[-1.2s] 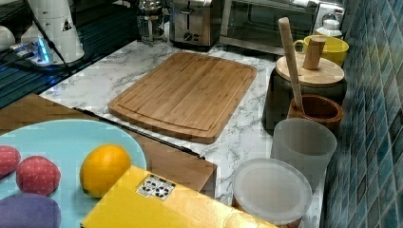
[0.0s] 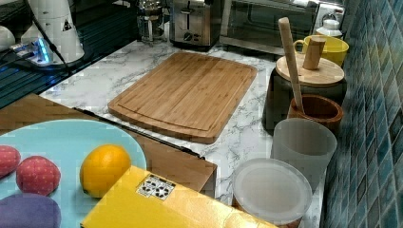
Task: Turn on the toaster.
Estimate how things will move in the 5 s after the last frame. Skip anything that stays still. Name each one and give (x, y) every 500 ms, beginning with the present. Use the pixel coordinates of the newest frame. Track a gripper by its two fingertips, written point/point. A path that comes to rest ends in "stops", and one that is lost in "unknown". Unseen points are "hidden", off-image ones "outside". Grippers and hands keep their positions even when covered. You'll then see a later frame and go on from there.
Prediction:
black toaster lever: (186, 11) (186, 11) (186, 11) (186, 11) (186, 11) (186, 11) (186, 13) (186, 17) (186, 22) (186, 25) (186, 26)
black robot gripper: outside outside outside outside outside outside (184, 11)/(188, 12) (185, 15)/(188, 15) (185, 20)/(189, 21) (185, 23)/(189, 24) (185, 25)/(189, 25)

